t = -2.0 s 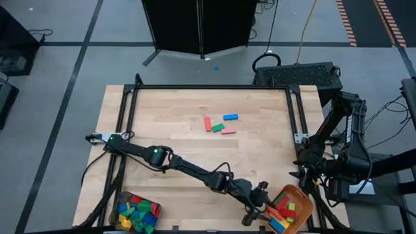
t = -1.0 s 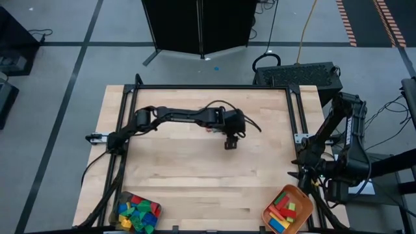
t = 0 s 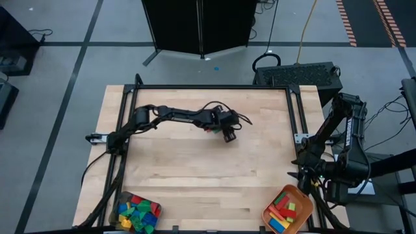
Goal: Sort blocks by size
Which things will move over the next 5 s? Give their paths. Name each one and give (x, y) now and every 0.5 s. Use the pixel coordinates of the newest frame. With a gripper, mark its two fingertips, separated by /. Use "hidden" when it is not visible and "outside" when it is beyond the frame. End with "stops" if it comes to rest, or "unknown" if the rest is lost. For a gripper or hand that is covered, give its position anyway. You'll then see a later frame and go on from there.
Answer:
pink block: hidden hidden hidden (258, 172) (272, 188) (278, 205) (278, 211) (276, 214) (275, 216) (277, 225) (278, 228)
robot's left gripper: (228, 119)/(232, 127) (224, 125)/(228, 132) (227, 132)/(228, 135) (256, 159)/(257, 163) (269, 187)/(269, 192) (279, 204)/(278, 208) (278, 211)/(277, 215) (275, 214)/(274, 218) (275, 214)/(274, 218) (279, 210)/(275, 222) (267, 139)/(271, 149)
robot's right gripper: (288, 172)/(291, 163) (288, 171)/(291, 162) (287, 171)/(291, 162) (285, 165)/(290, 157) (285, 162)/(290, 154) stops

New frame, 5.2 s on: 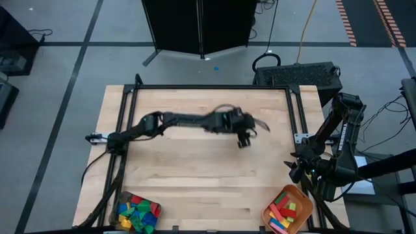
blue block: hidden (230, 117) (233, 122) (240, 143) (242, 158) (242, 158) (248, 165) (257, 177) (266, 189) (280, 200) (279, 209)
robot's left gripper: (249, 124)/(252, 133) (236, 111)/(239, 119) (229, 113)/(232, 120) (239, 146)/(239, 150) (245, 154)/(243, 159) (244, 153)/(241, 159) (240, 156)/(236, 163) (241, 160)/(239, 163) (266, 183)/(264, 187) (280, 199)/(279, 204) (280, 209)/(279, 214)

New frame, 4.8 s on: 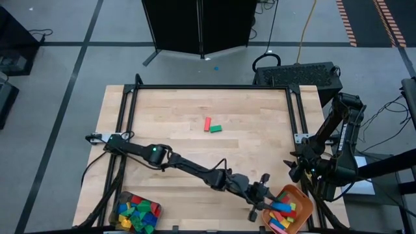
blue block: (281, 207) (276, 213) (276, 213) (277, 211) (279, 208) stops
green block: (216, 129) (216, 129) (216, 129) (216, 129) (216, 129) (216, 129) (216, 129) (219, 133) (239, 154) (269, 187) (279, 209)
robot's left gripper: (283, 206)/(281, 211) (277, 214)/(276, 218) (277, 213)/(276, 218) (278, 212)/(275, 222) (261, 141)/(261, 152) (226, 125)/(226, 133) (216, 124)/(217, 131) (211, 132)/(212, 136) (243, 142)/(244, 147) (272, 189)/(271, 195) (281, 206)/(279, 212)

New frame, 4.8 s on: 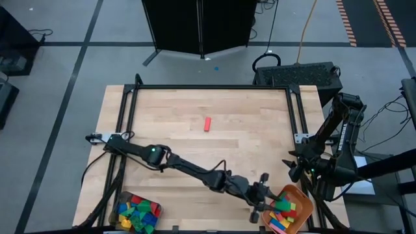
green block: (282, 205) (275, 213) (274, 215) (270, 216) stops
red block: (207, 124) (207, 124) (207, 124) hidden hidden hidden (207, 124) (211, 124) (213, 124) (240, 151) (269, 188)
robot's left gripper: (283, 203)/(282, 210) (277, 212)/(275, 218) (277, 211)/(275, 221) (278, 171)/(279, 184) (224, 113)/(229, 120) (207, 121)/(215, 126) (205, 122)/(213, 127) (208, 122)/(217, 126) (207, 129)/(211, 131) (230, 138)/(232, 141) (268, 186)/(268, 191)

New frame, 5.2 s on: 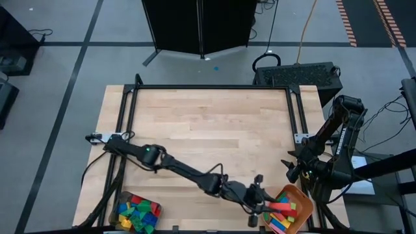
red block: (280, 206) (276, 213) (276, 216) (280, 219) stops
robot's left gripper: (279, 204)/(279, 209) (276, 211)/(275, 215) (278, 212)/(277, 222) (281, 181)/(279, 192) (192, 93)/(194, 108) (123, 82)/(122, 94) (146, 123)/(143, 131) (149, 144)/(144, 151) (151, 147)/(146, 154) (152, 133)/(152, 139) (152, 127)/(153, 134)
robot's right gripper: (281, 159)/(287, 151) (281, 159)/(287, 151) (281, 159)/(287, 151) (276, 157)/(280, 148) (291, 157)/(290, 144) (329, 133)/(318, 120) (312, 152)/(302, 142) (307, 163)/(297, 153) (291, 181)/(283, 171) (269, 145)/(269, 137) (266, 159)/(261, 149)

